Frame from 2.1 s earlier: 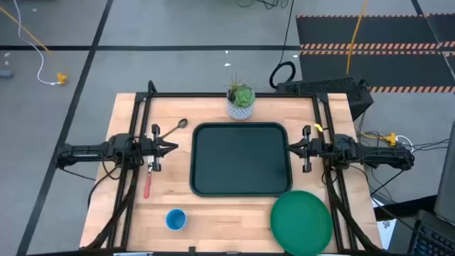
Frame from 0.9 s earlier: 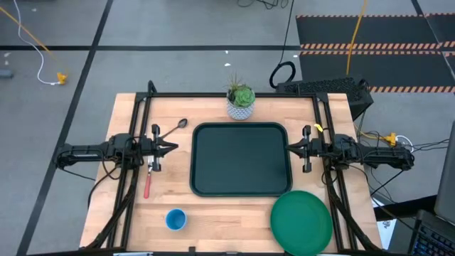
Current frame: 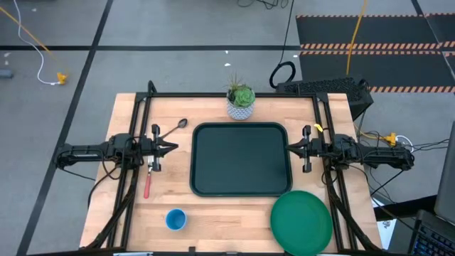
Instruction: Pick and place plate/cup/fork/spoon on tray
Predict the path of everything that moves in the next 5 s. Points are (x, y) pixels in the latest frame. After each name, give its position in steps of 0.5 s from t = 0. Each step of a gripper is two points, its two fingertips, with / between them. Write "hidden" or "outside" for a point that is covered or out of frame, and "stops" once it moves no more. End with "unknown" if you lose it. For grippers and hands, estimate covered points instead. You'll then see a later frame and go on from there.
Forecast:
robot's left gripper: (178, 146)/(178, 147) (178, 146)/(178, 147) (178, 146)/(178, 147) (178, 143)/(178, 144) (164, 134)/(164, 135) (162, 127)/(162, 128) (184, 161)/(184, 163) (190, 199)/(189, 200) (188, 219)/(187, 221) (184, 232)/(181, 243) (175, 234)/(173, 247)
robot's right gripper: (284, 148)/(284, 148) (284, 148)/(284, 148) (284, 148)/(284, 148) (284, 148)/(284, 148) (284, 148)/(284, 148) (284, 148)/(284, 148) (285, 152)/(285, 152) (286, 147)/(286, 147) (263, 158)/(263, 158) (259, 164)/(259, 164) (259, 162)/(259, 162)

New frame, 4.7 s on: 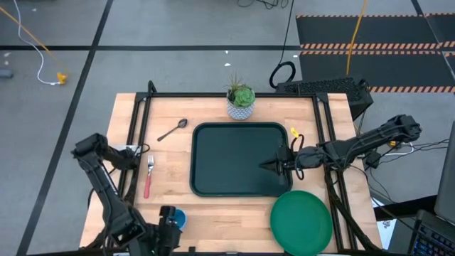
blue cup: (176, 220) (176, 220) (176, 220) (176, 220) (176, 220) (179, 219) (182, 205) (192, 169) (202, 137) hidden hidden
robot's left gripper: (182, 234)/(179, 247) (172, 235)/(169, 248) (173, 231)/(169, 242) (175, 225)/(172, 235) (175, 223)/(172, 233) (175, 227)/(174, 230) (178, 215)/(178, 216) (189, 177)/(189, 177) (200, 143)/(200, 144) (208, 134)/(208, 134) (209, 139)/(209, 139)
robot's right gripper: (259, 164)/(259, 164) (259, 157)/(260, 157) (260, 158)/(260, 157) (260, 158)/(260, 157) (260, 158)/(260, 157) (260, 158)/(260, 158) (260, 159)/(260, 159) (260, 158)/(260, 158) (261, 153)/(262, 153) stops

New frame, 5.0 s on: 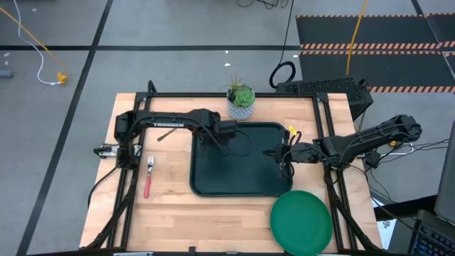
robot's left gripper: (209, 139)/(209, 139) (209, 135)/(209, 135) (209, 135)/(209, 135) (207, 135)/(208, 138) (207, 132)/(208, 136) (206, 125)/(208, 129) (210, 145)/(211, 149) (211, 165)/(212, 169) (208, 177)/(209, 181) (205, 183)/(206, 188) (205, 183)/(206, 188)
robot's right gripper: (263, 152)/(263, 152) (263, 152)/(263, 152) (263, 153)/(263, 153) (263, 153)/(263, 153) (263, 153)/(263, 153) (264, 164)/(265, 158) (268, 198)/(269, 187) (282, 234)/(285, 224) outside/(302, 250) outside/(304, 254) outside

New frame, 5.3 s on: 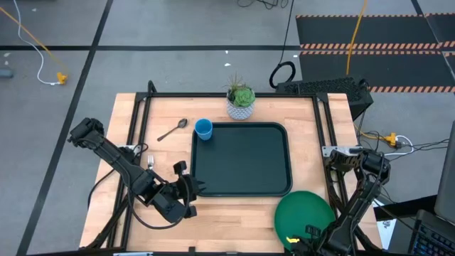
green plate: (305, 223) (304, 224) (304, 225) (302, 224) (300, 223) (299, 222) (297, 221) (298, 217) (297, 220) (296, 228) (283, 232)
robot's left gripper: (205, 183)/(206, 188) (205, 183)/(206, 188) (229, 217)/(228, 221) (257, 227)/(251, 238) (270, 230)/(263, 238) (275, 225)/(269, 230) (270, 233)/(270, 233) (272, 234)/(271, 235) (277, 232)/(274, 235) (266, 226)/(260, 236) (225, 208)/(223, 215)
robot's right gripper: outside outside outside outside outside outside outside/(293, 255) (295, 255)/(294, 248) (301, 255)/(301, 254) outside outside

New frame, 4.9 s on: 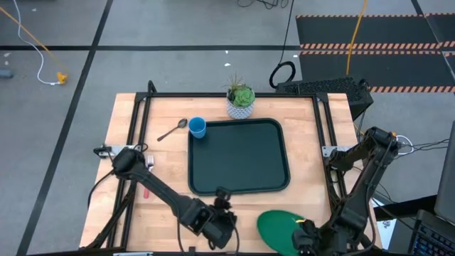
blue cup: (198, 127) (198, 127) (198, 127) (198, 127) (202, 125) (205, 123) stops
green plate: (286, 234) (271, 224) (258, 201) (252, 163) (245, 159) (238, 155) (234, 157) (234, 158) (236, 157) stops
robot's left gripper: (231, 207)/(229, 214) (207, 212)/(207, 217) (194, 203)/(195, 208) (194, 194)/(196, 199) (196, 188)/(198, 193) (191, 191)/(192, 197) (192, 186)/(194, 191) (193, 185)/(195, 190) (194, 186)/(196, 191) (196, 188)/(198, 194) (197, 189)/(198, 195)
robot's right gripper: outside (291, 252)/(291, 252) (280, 230)/(280, 230) (267, 193)/(267, 193) (258, 181)/(258, 181) (248, 182)/(248, 182) (243, 182)/(243, 182) (244, 182)/(244, 182) (247, 180)/(247, 180) (248, 178)/(247, 177) (244, 176)/(244, 173)

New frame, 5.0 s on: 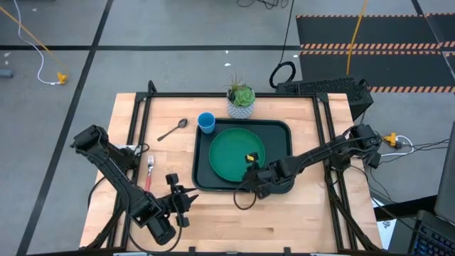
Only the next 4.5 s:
fork with red handle: (149, 177) (149, 177) (149, 177) (149, 177) (149, 177) (149, 177) (149, 177) (149, 177) (150, 177) (158, 178)
robot's left gripper: (197, 189)/(198, 195) (193, 177)/(196, 182) (186, 170)/(190, 174) (174, 171)/(179, 175) (153, 174)/(159, 176) (142, 175)/(149, 176) (143, 173)/(151, 175) (148, 174)/(154, 175) (151, 175)/(154, 176) (163, 177)/(164, 178)
robot's right gripper: (244, 176)/(244, 173) (243, 175)/(243, 171) (255, 173)/(255, 170) (257, 180)/(257, 176) stops

